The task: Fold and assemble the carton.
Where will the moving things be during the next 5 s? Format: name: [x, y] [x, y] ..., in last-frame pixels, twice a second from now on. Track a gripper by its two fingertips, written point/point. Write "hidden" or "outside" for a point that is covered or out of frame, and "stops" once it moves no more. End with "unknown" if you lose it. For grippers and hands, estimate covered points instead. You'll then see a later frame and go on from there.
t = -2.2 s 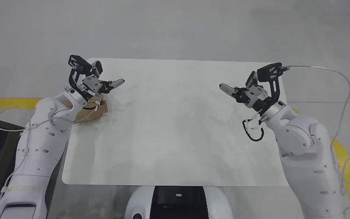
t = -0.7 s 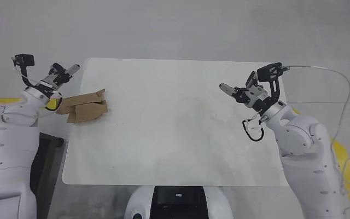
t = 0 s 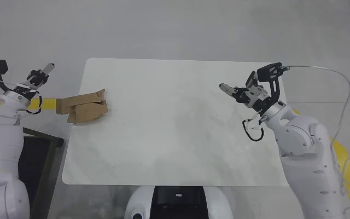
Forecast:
brown cardboard carton: [84, 107] [84, 107] [84, 107] [84, 107] [84, 106] [84, 102] [84, 99] [92, 88] [112, 68] [140, 65] [171, 82]
robot's left gripper: [41, 74]/[52, 64] [41, 74]/[52, 64] [32, 78]/[45, 66] [29, 101]/[43, 86] [43, 114]/[55, 97] [59, 112]/[67, 97] [64, 99]/[64, 98] [60, 78]/[60, 78] [81, 55]/[81, 55] [119, 44]/[119, 44] [154, 61]/[154, 61]

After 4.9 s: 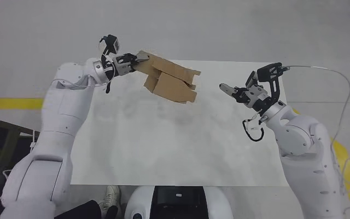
brown cardboard carton: [169, 78] [177, 97] [177, 97] [177, 101] [179, 121] [179, 130] [181, 131] [182, 136] [182, 143] [183, 147] [185, 134]
robot's left gripper: [150, 57]/[150, 57] [160, 71]/[160, 71] [160, 71]/[160, 71] [162, 76]/[162, 76] [168, 94]/[168, 94] [170, 99]/[170, 99] [170, 100]/[170, 99] [174, 108]/[174, 108] [178, 113]/[178, 113] [179, 115]/[179, 115] [166, 100]/[164, 90]
robot's right gripper: [219, 87]/[246, 75] [219, 87]/[246, 75] [219, 87]/[246, 75] [216, 90]/[240, 79] [214, 95]/[220, 98] [203, 108]/[202, 113] [203, 108]/[201, 113] [200, 122]/[196, 126] [191, 136]/[189, 137] [186, 138]/[186, 139] [189, 124]/[188, 125]

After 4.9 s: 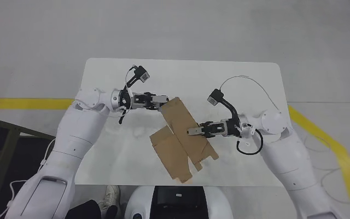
brown cardboard carton: [183, 141] [192, 103] [195, 90] [192, 89] [191, 93] [189, 108] [186, 122] [184, 136] [183, 144] stops
robot's left gripper: [169, 104]/[167, 99] [165, 99]/[164, 85] [171, 105]/[171, 87] [177, 105]/[178, 89] [180, 98]/[181, 98] [176, 100]/[176, 100] [174, 123]/[174, 123] [171, 136]/[171, 136] [169, 143]/[169, 143] stops
robot's right gripper: [187, 132]/[187, 132] [200, 99]/[200, 99] [203, 89]/[203, 89] [200, 88]/[200, 88] [198, 89]/[198, 90] [218, 91]/[208, 96] [222, 116]/[207, 122] [220, 124]/[209, 130] [211, 132]/[202, 136] [202, 138]/[199, 140] [199, 143]/[197, 144]

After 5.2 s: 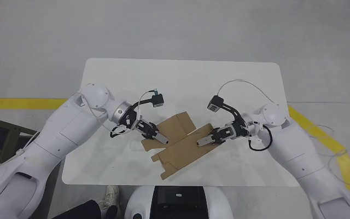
brown cardboard carton: [181, 144] [184, 134] [186, 125] [187, 120] [185, 121] [183, 122] [182, 122] [182, 122] [182, 121] [182, 120] [183, 125]
robot's left gripper: [168, 143]/[168, 143] [168, 140]/[168, 141] [156, 122]/[151, 112] [158, 118]/[152, 105] [159, 117]/[150, 105] [161, 117]/[155, 105] [161, 118]/[156, 106] [164, 118]/[164, 112] [165, 118]/[166, 114] [165, 116]/[166, 116] [165, 119]/[165, 118]
robot's right gripper: [198, 144]/[196, 144] [196, 143]/[196, 143] [203, 125]/[203, 125] [201, 126]/[201, 126] [198, 127]/[198, 127] [196, 127]/[196, 127] [195, 127]/[195, 127] [195, 127]/[196, 127] [195, 126]/[195, 126] [196, 125]/[196, 125] [207, 109]/[208, 111]

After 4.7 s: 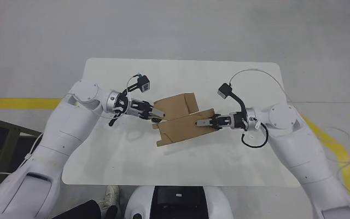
brown cardboard carton: [182, 120] [184, 128] [185, 129] [185, 130] [184, 131] [180, 130] [176, 127] [176, 126] [179, 126] [182, 126] [184, 127]
robot's left gripper: [165, 116]/[165, 116] [166, 123]/[166, 123] [168, 124]/[168, 124] [168, 125]/[168, 125] [169, 126]/[169, 126] [168, 125]/[168, 125] [166, 122]/[166, 122] [168, 125]/[168, 125] stops
robot's right gripper: [196, 123]/[197, 123] [215, 105]/[213, 103] [200, 121]/[193, 114] [199, 120]/[189, 117] [208, 114]/[189, 117] [212, 109]/[195, 109] [212, 121]/[206, 119] [207, 121]/[194, 117] [201, 121]/[187, 119] [205, 115]/[184, 115] [193, 121]/[180, 121]

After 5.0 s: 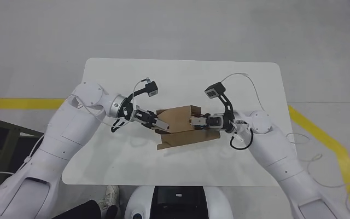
brown cardboard carton: [184, 127] [183, 128] [183, 129] [183, 128] [184, 127] [184, 127] [184, 127] [186, 122] [184, 124] [176, 134] [179, 128]
robot's left gripper: [170, 128]/[170, 128] [170, 129]/[170, 129] [170, 130]/[170, 130] [168, 129]/[168, 128] [163, 124]/[159, 122] [168, 125]/[163, 123] [175, 126]/[170, 124] [172, 121]/[166, 118] [165, 116]/[159, 110] [164, 116]/[157, 109] [161, 114]/[155, 108]
robot's right gripper: [193, 121]/[180, 121] [179, 125]/[177, 124] [179, 123]/[178, 123] [180, 121]/[180, 121] [178, 122]/[178, 122] [178, 122]/[178, 122] [176, 122]/[176, 122] [180, 117]/[180, 116] [180, 120]/[180, 120] [171, 133]/[171, 133] [174, 125]/[174, 125]

